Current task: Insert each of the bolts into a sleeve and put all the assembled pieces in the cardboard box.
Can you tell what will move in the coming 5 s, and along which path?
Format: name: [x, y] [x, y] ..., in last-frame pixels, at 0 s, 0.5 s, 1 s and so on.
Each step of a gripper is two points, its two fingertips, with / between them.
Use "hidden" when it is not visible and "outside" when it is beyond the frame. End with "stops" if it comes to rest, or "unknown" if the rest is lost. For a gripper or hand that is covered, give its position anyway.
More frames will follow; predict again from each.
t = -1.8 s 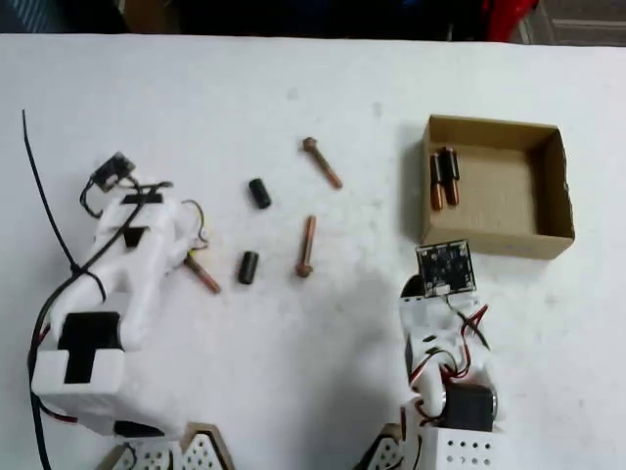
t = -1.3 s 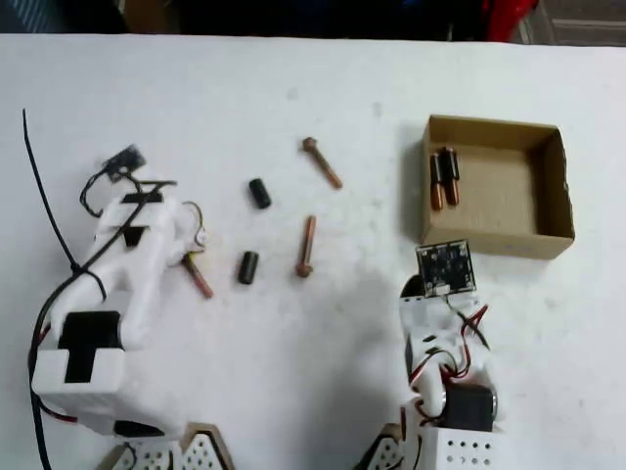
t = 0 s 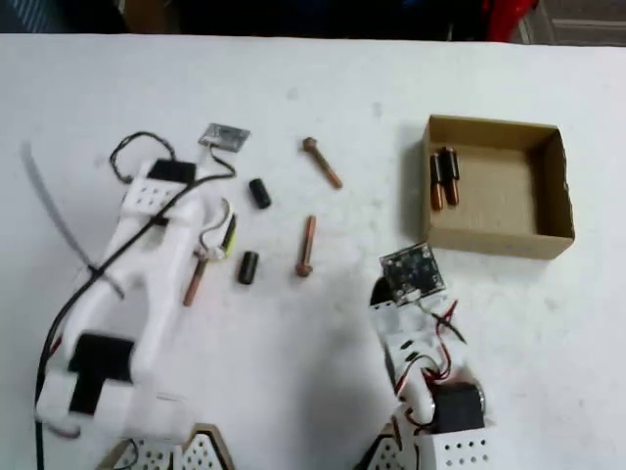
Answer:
copper bolt: [197, 278] hidden hidden hidden [256, 155] [282, 159] [294, 169] [291, 179] [290, 185] [294, 191] [302, 205]
black sleeve: hidden hidden [310, 261] [308, 257] [306, 251] [305, 246] [308, 244] stops
left gripper: [199, 255]/[215, 258] [189, 250]/[205, 250] [180, 246]/[196, 243] [205, 206]/[225, 205] [238, 158]/[263, 160] [269, 150]/[297, 156] [282, 159]/[308, 164] [279, 168]/[305, 173] [277, 173]/[303, 177] [279, 178]/[306, 182] [287, 193]/[313, 196]
right gripper: [380, 278]/[397, 271] [342, 269]/[360, 259] [303, 260]/[323, 247] [293, 253]/[314, 240] [290, 247]/[312, 233] [291, 242]/[314, 228] [295, 239]/[316, 227] stops

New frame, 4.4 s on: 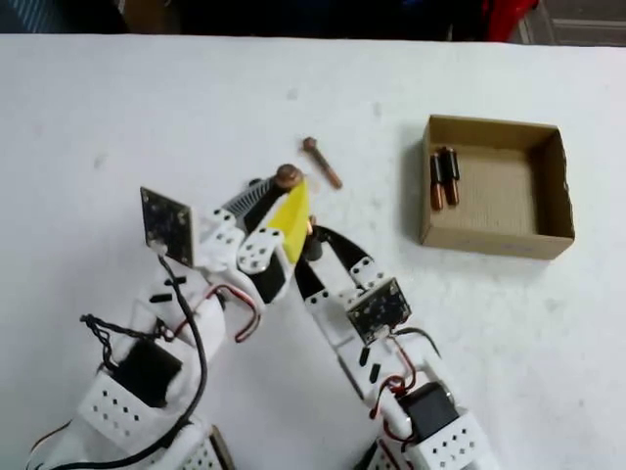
copper bolt: [292, 189] [300, 201] [307, 220] [308, 223] [310, 234] [312, 247] [313, 248] [313, 248] [315, 248] [321, 245] [321, 245]
left gripper: [278, 175]/[304, 179] [286, 189]/[312, 192] [293, 208]/[319, 211] [293, 209]/[327, 215] [292, 208]/[343, 221] [275, 190]/[340, 210] [228, 177]/[281, 192] [178, 195]/[186, 196] [163, 230]/[170, 231] [134, 232]/[140, 232] [127, 232]/[133, 233]

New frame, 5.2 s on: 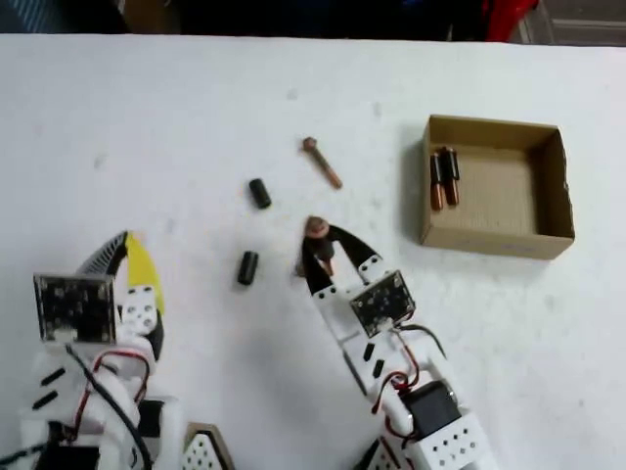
copper bolt: [321, 245] [322, 246] [349, 243] [386, 238] [423, 233] [456, 210] [482, 188] hidden [462, 182] hidden hidden
black sleeve: [322, 246] [322, 247] [349, 246] [386, 243] [423, 240] hidden hidden hidden hidden hidden hidden
left gripper: [125, 232]/[131, 233] [146, 254]/[153, 255] [159, 268]/[167, 269] [165, 280]/[173, 281] [172, 293]/[179, 294] stops
right gripper: [304, 239]/[329, 225] [304, 240]/[329, 227] [331, 237]/[357, 225] [368, 232]/[395, 223] [405, 227]/[433, 220] [442, 204]/[467, 200] [471, 178]/[493, 176] [469, 179]/[490, 178] [456, 173]/[474, 172] [453, 171]/[474, 171] [448, 170]/[475, 169]

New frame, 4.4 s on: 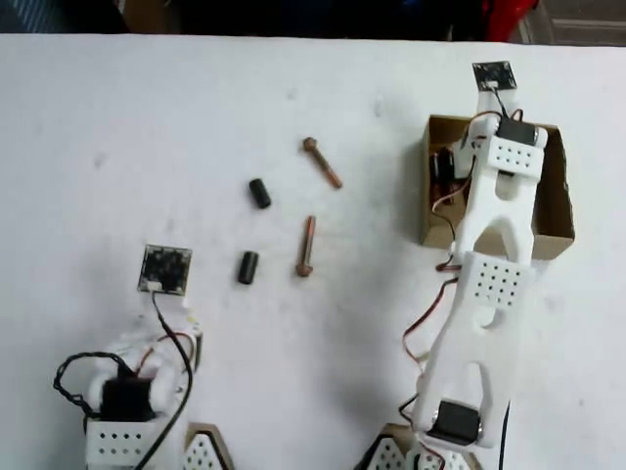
left gripper: [172, 294]/[179, 295] [172, 294]/[179, 295] [172, 294]/[179, 295] [172, 294]/[179, 295] [172, 294]/[179, 295] [172, 294]/[179, 295] [171, 294]/[178, 295] [167, 294]/[174, 295] [144, 295]/[151, 295] [134, 296]/[141, 296] [134, 296]/[141, 296]
right gripper: [454, 171]/[473, 171] [449, 170]/[475, 170] [443, 163]/[473, 161] [426, 136]/[460, 132] [398, 128]/[436, 120] [371, 173]/[411, 158] [341, 207]/[380, 188] [305, 225]/[338, 207] [281, 229]/[312, 213] [267, 233]/[299, 223] [259, 247]/[291, 245]

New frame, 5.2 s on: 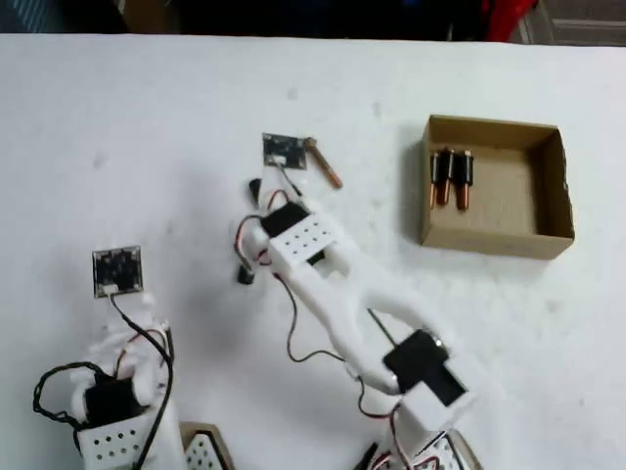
black sleeve: [248, 267] [248, 269] [252, 275] [270, 275] [287, 262] hidden hidden hidden hidden hidden hidden
right gripper: [256, 257]/[289, 258] [245, 263]/[275, 264] [242, 273]/[267, 273] [259, 274]/[279, 271] [287, 253]/[307, 245] [315, 237]/[334, 228] [342, 264]/[360, 254] [360, 284]/[377, 273] [363, 294]/[380, 282] stops

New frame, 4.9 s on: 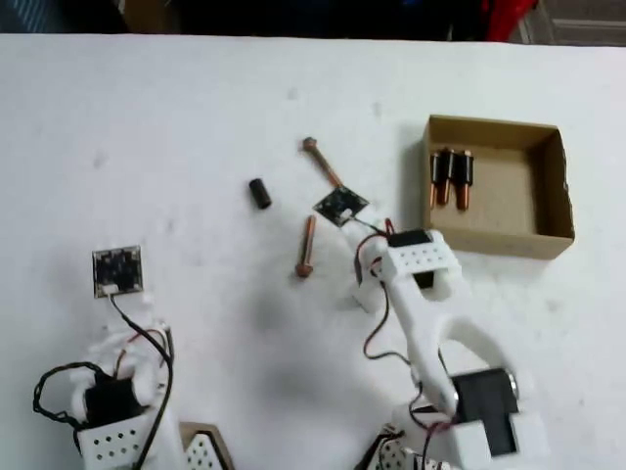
left gripper: [134, 296]/[141, 296] [134, 296]/[141, 296] [134, 296]/[141, 296] [134, 296]/[141, 296] [137, 295]/[144, 295] [141, 294]/[148, 294] [141, 291]/[148, 291] [150, 278]/[158, 279] [196, 236]/[204, 238] [252, 194]/[260, 197] [285, 162]/[295, 164]
right gripper: [359, 293]/[376, 281] [368, 281]/[385, 269] [376, 269]/[394, 257] [380, 270]/[397, 259] [377, 284]/[395, 274] [377, 286]/[394, 277] [381, 285]/[399, 277] [400, 271]/[419, 267] [406, 269]/[424, 266] stops

